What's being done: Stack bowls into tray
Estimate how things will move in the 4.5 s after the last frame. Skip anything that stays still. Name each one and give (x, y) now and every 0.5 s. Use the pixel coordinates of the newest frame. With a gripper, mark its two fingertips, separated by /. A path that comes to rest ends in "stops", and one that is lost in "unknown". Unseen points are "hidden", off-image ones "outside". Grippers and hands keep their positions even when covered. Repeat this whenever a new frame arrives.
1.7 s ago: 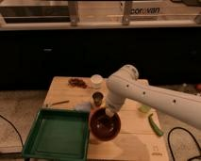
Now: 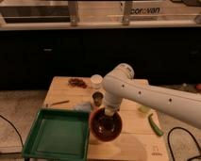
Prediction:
dark red ceramic bowl: (106, 125) (106, 124) (99, 128) (83, 134) (70, 134) (63, 134) (62, 133) (63, 131) (64, 130) (66, 130)
robot's right gripper: (110, 111)/(110, 112) (109, 110)/(109, 111) (103, 113)/(103, 114) (85, 119)/(85, 120) (73, 119)/(73, 120) (65, 120)/(65, 121) (63, 119)/(63, 121) (64, 118)/(64, 120) (66, 113)/(66, 127) (66, 112)/(66, 130)

